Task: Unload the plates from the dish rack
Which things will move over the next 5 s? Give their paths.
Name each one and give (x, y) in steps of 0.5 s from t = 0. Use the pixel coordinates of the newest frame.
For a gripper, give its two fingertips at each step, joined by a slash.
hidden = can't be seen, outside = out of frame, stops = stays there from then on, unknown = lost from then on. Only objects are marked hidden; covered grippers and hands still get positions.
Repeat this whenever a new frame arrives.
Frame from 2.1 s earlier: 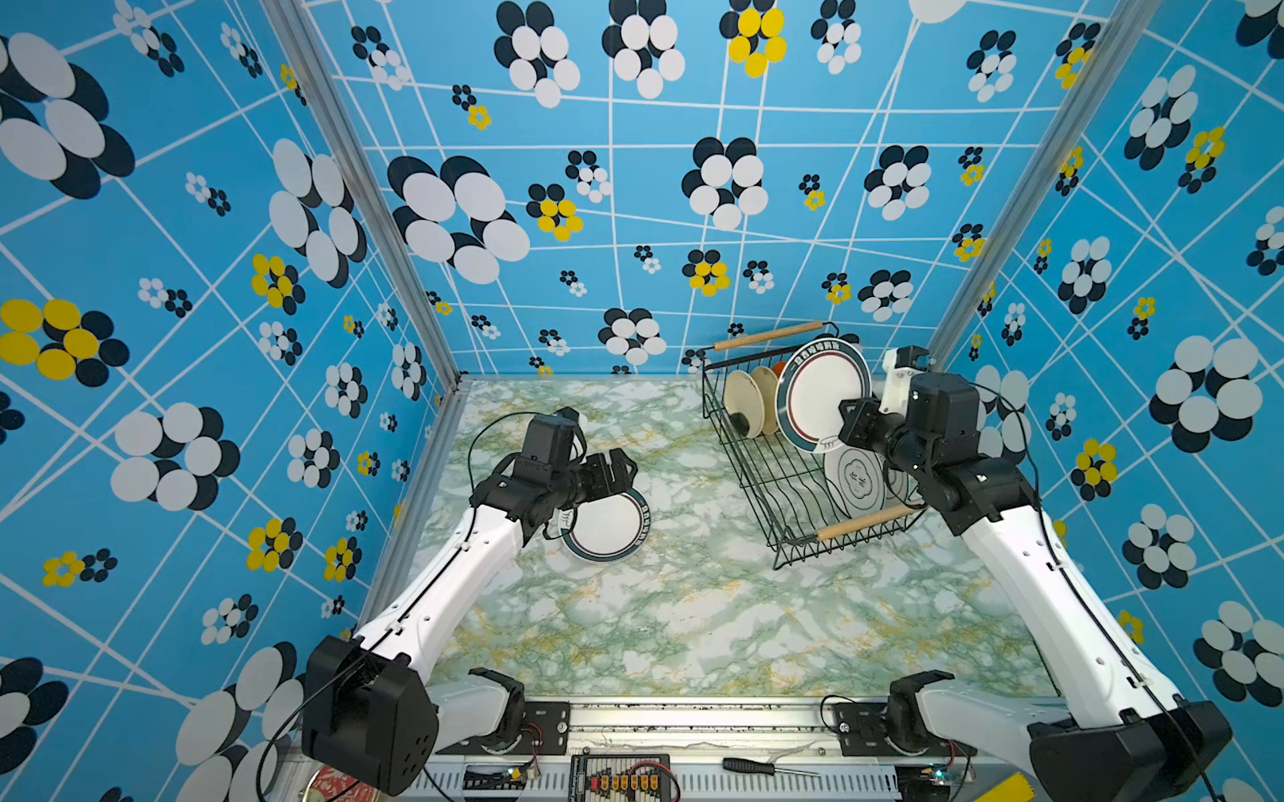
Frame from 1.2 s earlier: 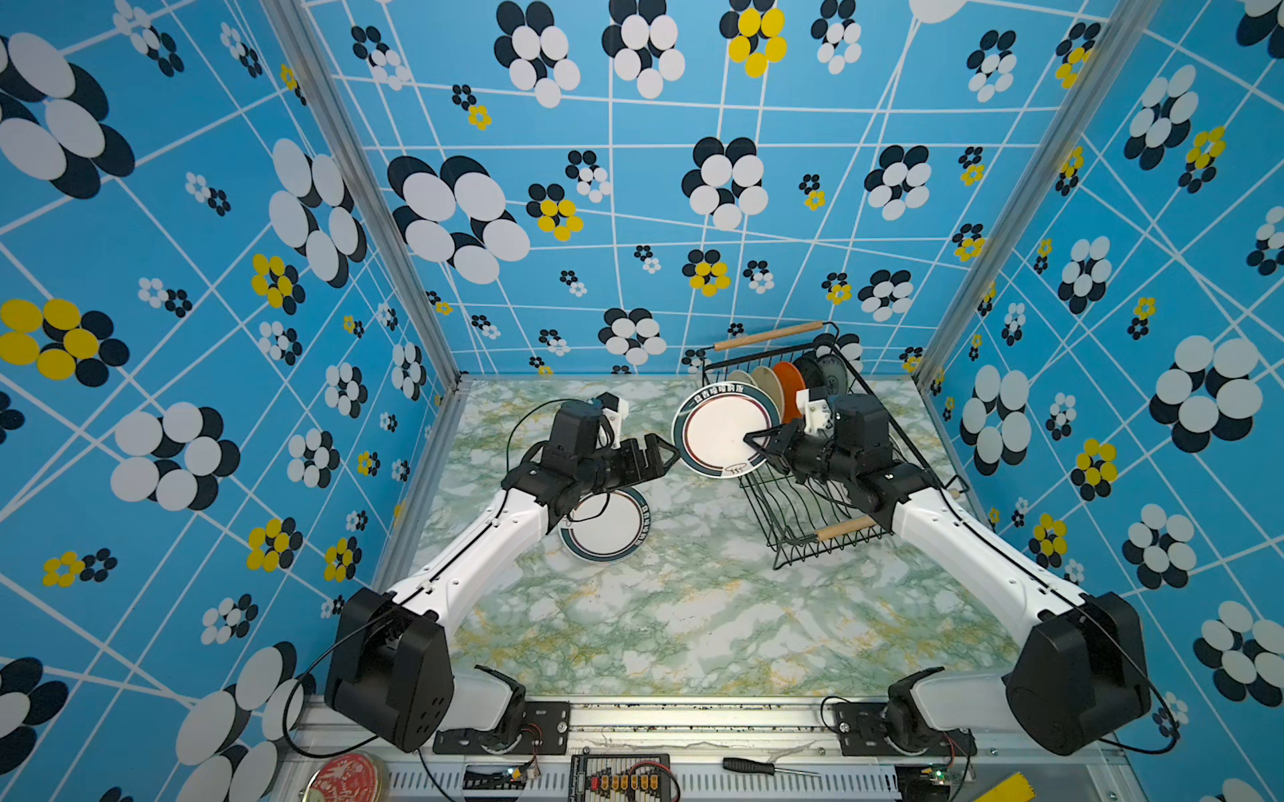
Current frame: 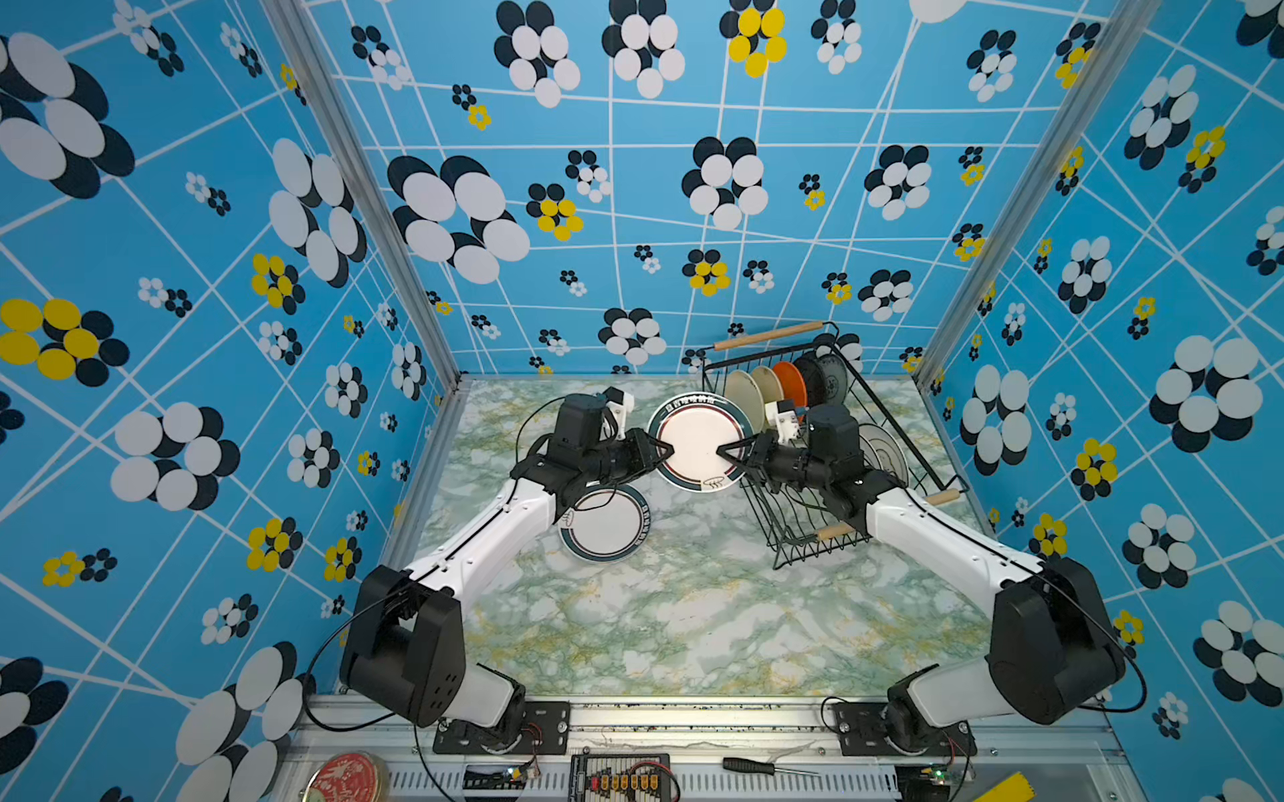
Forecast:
white plate with dark green lettered rim: (700, 441) (693, 448) (656, 453) (619, 470) (605, 494) (592, 519) (595, 521) (597, 521) stops
robot's left gripper: (668, 453)/(673, 450) (670, 453)/(671, 452) (627, 458)/(628, 457) (578, 489)/(580, 487) (568, 512)/(570, 510) (568, 522)/(570, 520) (569, 522)/(571, 520) (564, 532)/(573, 524) (563, 538)/(577, 526) (563, 543)/(583, 525) (566, 533)/(590, 514)
robot's right gripper: (717, 451)/(720, 456) (708, 452)/(720, 468) (725, 437)/(749, 449) (785, 447)/(826, 450) (808, 456)/(855, 456) stops

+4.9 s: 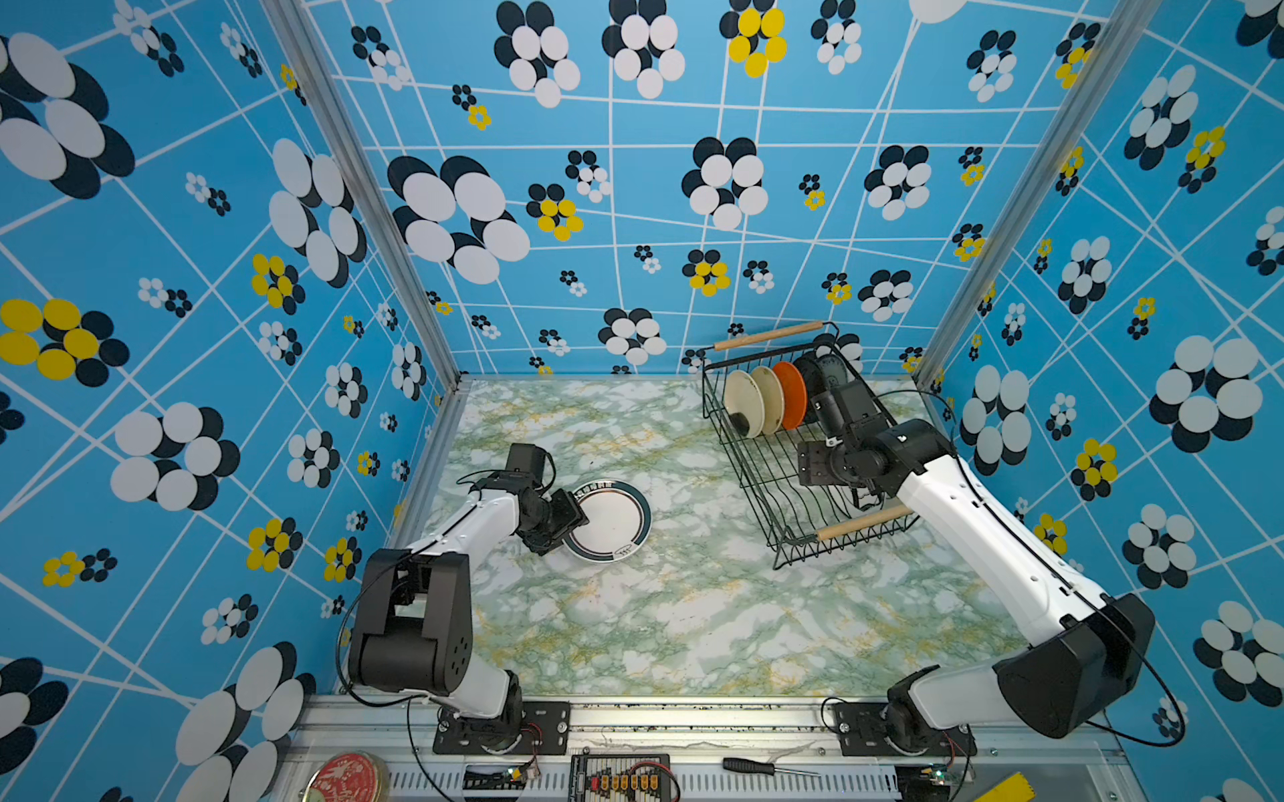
white plate with central characters: (855, 477) (855, 477) (855, 477) (855, 477) (855, 477) (854, 477) (853, 474) (857, 458) (858, 415) (807, 396) (736, 421)
robot's left gripper: (565, 535)/(588, 516) (564, 537)/(589, 517) (562, 512)/(589, 494) (560, 498)/(593, 481) (557, 498)/(594, 480) (554, 493)/(594, 475) (550, 492)/(590, 472) (547, 495)/(587, 474) (546, 490)/(586, 470) (578, 479)/(615, 462) (628, 471)/(663, 459)
robot's right gripper: (806, 465)/(854, 464) (819, 463)/(866, 463) (847, 458)/(892, 459) (847, 460)/(885, 458) (848, 468)/(878, 467) (857, 472)/(876, 472) (863, 478)/(870, 477) (871, 465)/(876, 465) (877, 422)/(882, 423) (811, 413)/(813, 415) (745, 439)/(746, 442)

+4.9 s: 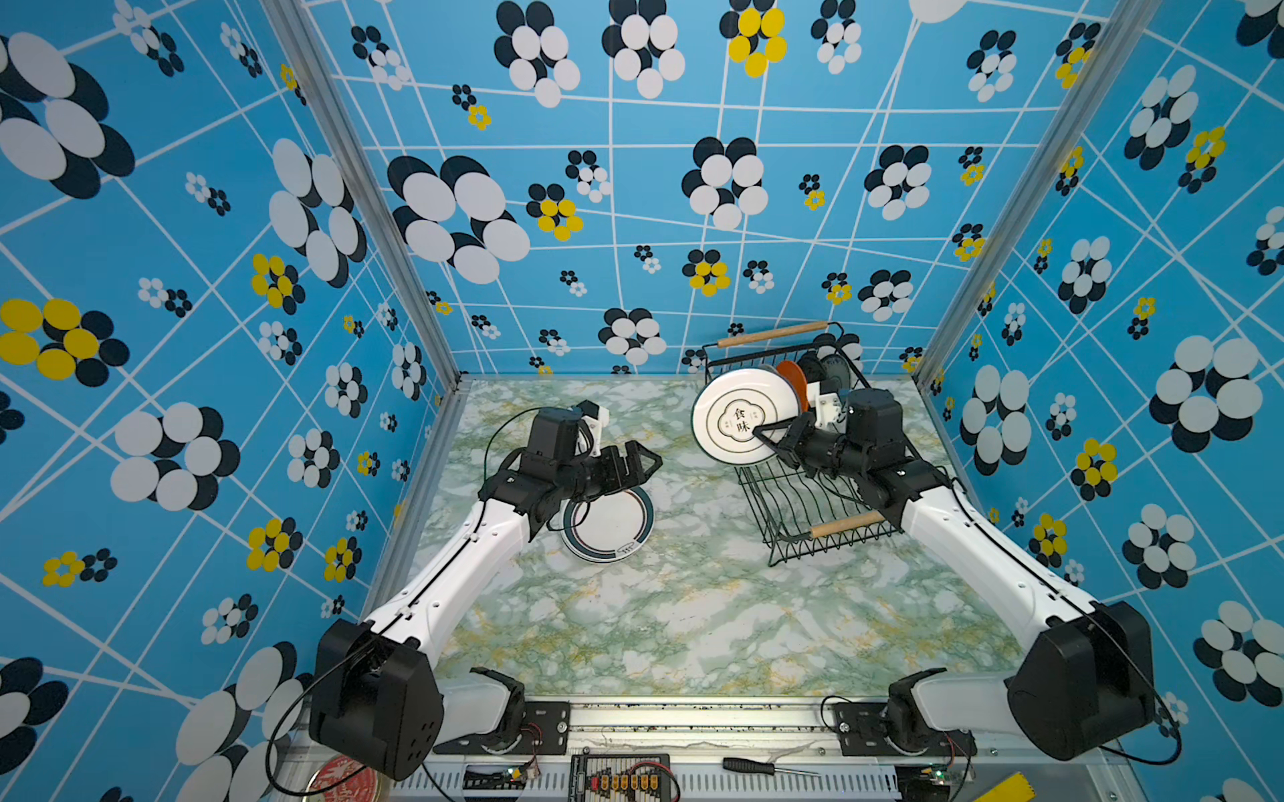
white plate with central characters: (744, 415) (702, 443) (680, 447) (672, 439) (672, 439) (624, 449) (596, 476) (586, 491) (590, 507) (598, 511) (604, 513)
robot's left gripper: (624, 473)/(660, 460) (637, 472)/(669, 459) (648, 466)/(668, 456) (654, 460)/(661, 456) (653, 456)/(656, 455) (608, 465)/(610, 463) (579, 491)/(583, 489) (573, 502)/(576, 500) (569, 513)/(577, 508) (568, 520)/(577, 515) (571, 529)/(579, 523)
robot's right gripper: (754, 431)/(756, 434) (713, 456)/(715, 459) (692, 461)/(694, 464) (682, 455)/(685, 460) (675, 452)/(684, 465) (677, 437)/(705, 456) (736, 440)/(783, 449) (766, 445)/(816, 455) stops

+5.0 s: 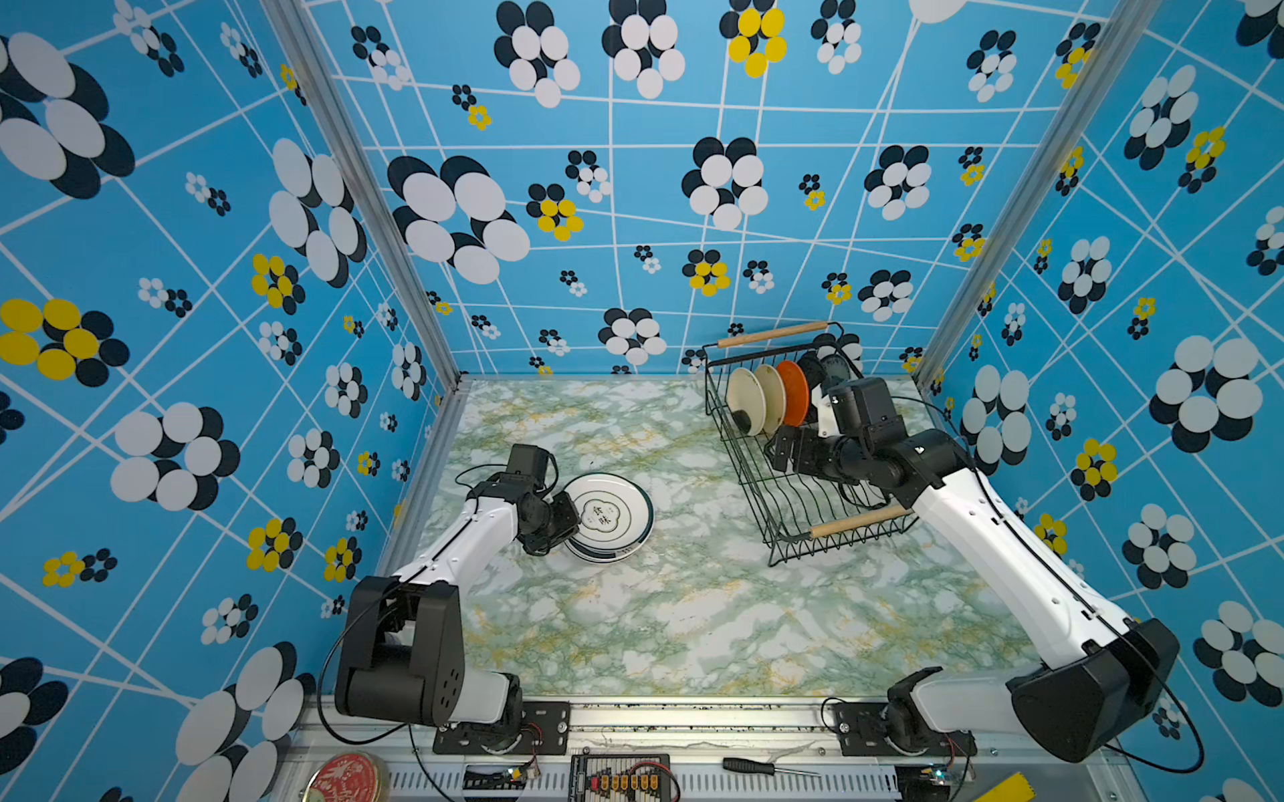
white plate with central characters: (877, 465) (877, 465) (877, 465) (877, 465) (877, 465) (877, 465) (875, 465) (871, 467) (867, 460) (878, 450) (873, 424)
robot's left gripper: (571, 529)/(579, 523) (570, 531)/(582, 524) (564, 537)/(588, 521) (554, 526)/(589, 506) (549, 521)/(591, 499) (549, 514)/(590, 491) (551, 509)/(590, 484) (551, 509)/(591, 486) (553, 512)/(593, 489) (557, 508)/(599, 488) (574, 492)/(616, 477)
robot's right gripper: (766, 450)/(815, 460) (767, 453)/(816, 462) (769, 454)/(818, 463) (824, 449)/(882, 457) (880, 455)/(929, 460) (877, 455)/(907, 457) (878, 457)/(898, 458) (883, 463)/(892, 463) (882, 465)/(886, 465) (898, 456)/(901, 456) (904, 426)/(907, 427)

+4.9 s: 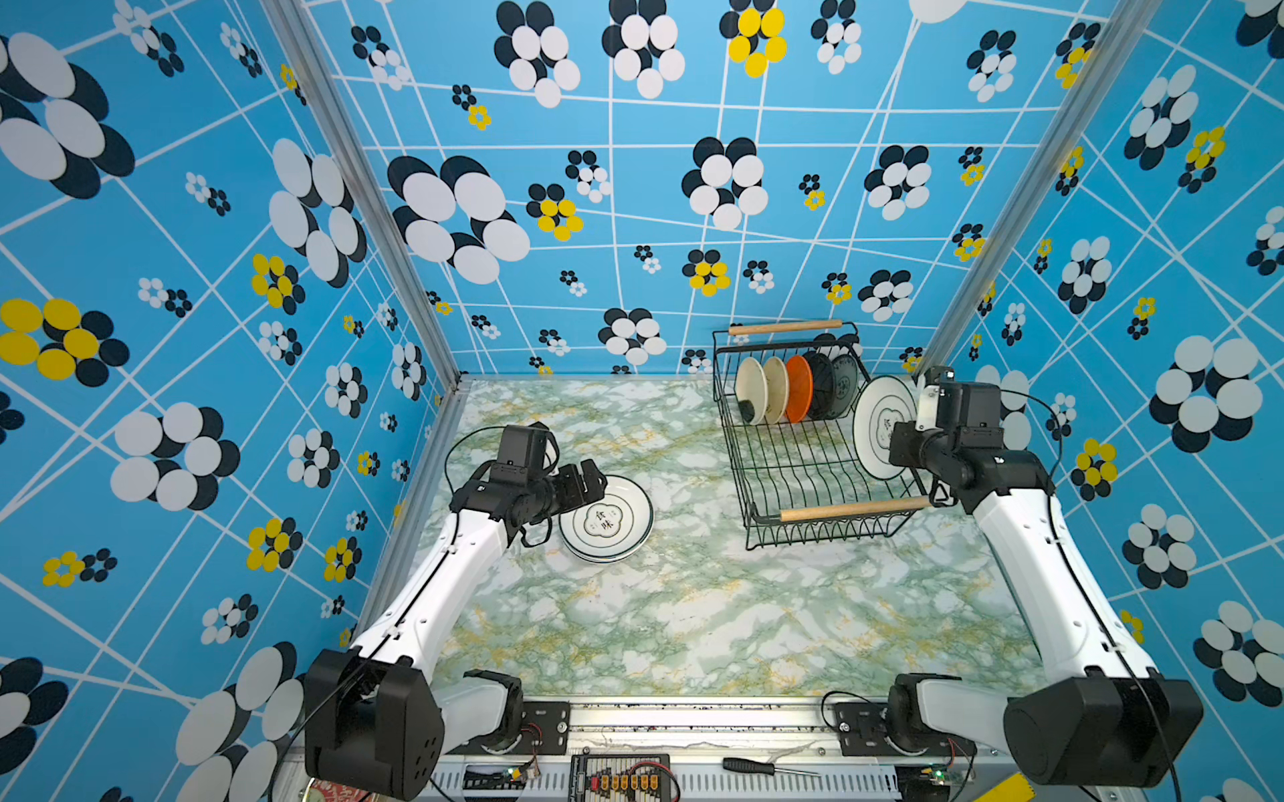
white plate with central characters: (885, 427) (825, 413) (765, 400) (718, 415) (695, 422) (682, 427) (669, 437) (619, 458) (586, 493) (584, 507) (590, 513)
robot's left gripper: (564, 495)/(607, 478) (599, 470)/(640, 458) (626, 457)/(662, 445) (642, 451)/(672, 438) (652, 447)/(670, 438) (655, 441)/(661, 438) (650, 444)/(652, 443) (590, 467)/(592, 465) (565, 500)/(568, 498) (564, 514)/(567, 512) (566, 517)/(570, 513)
robot's right gripper: (904, 435)/(907, 436) (868, 396)/(870, 397) (783, 416)/(784, 418) (735, 428)/(736, 430) (711, 437)/(711, 439) (703, 439)/(705, 442) (692, 442)/(702, 458) (718, 430)/(751, 444) (749, 451)/(798, 462) stops

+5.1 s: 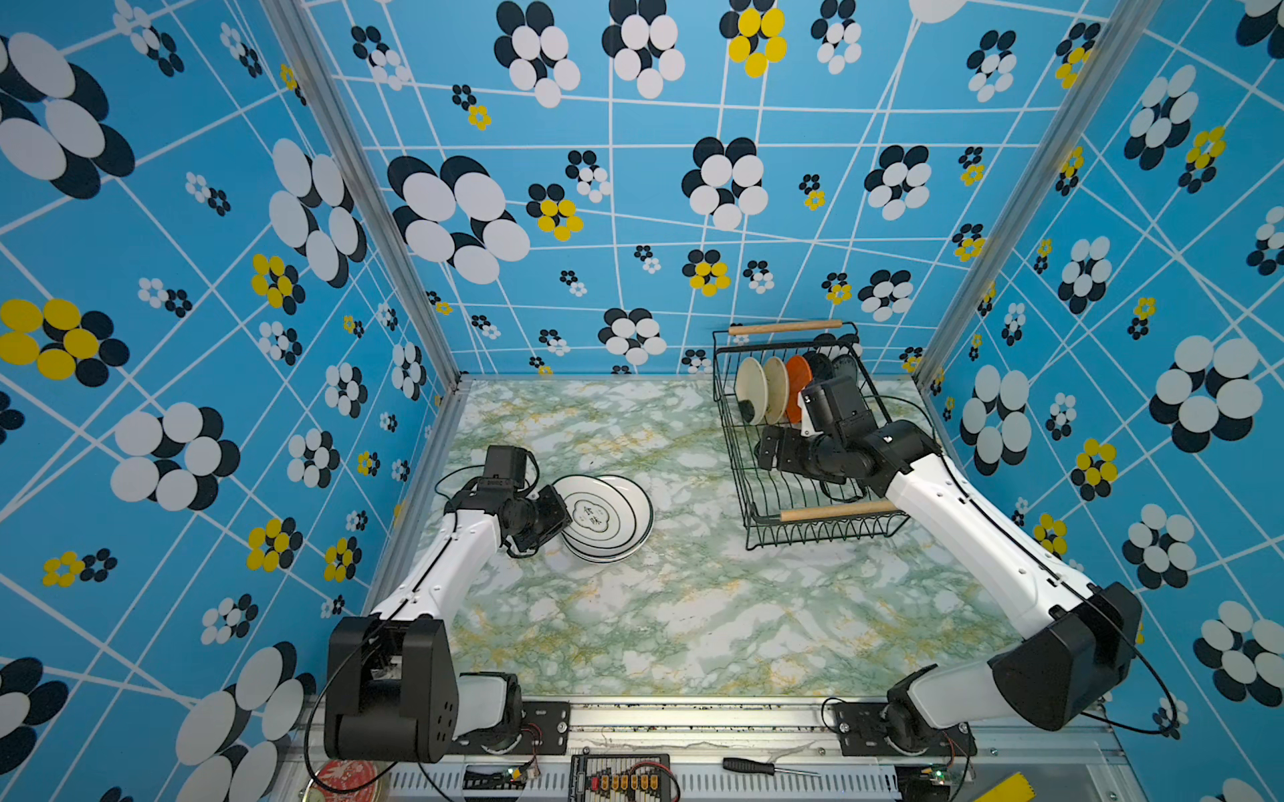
robot's left gripper: (565, 519)/(571, 514) (565, 524)/(573, 517) (564, 527)/(577, 516) (562, 532)/(581, 517) (554, 527)/(581, 507) (542, 510)/(578, 490) (538, 500)/(580, 478) (547, 493)/(587, 471) (552, 486)/(591, 465) stops
robot's right gripper: (757, 451)/(807, 461) (756, 452)/(806, 461) (756, 452)/(806, 462) (756, 454)/(806, 464) (764, 453)/(815, 460) (771, 429)/(822, 430) (765, 408)/(814, 406) (749, 378)/(790, 378) (742, 376)/(772, 376) (749, 380)/(772, 380) (751, 387)/(768, 387)

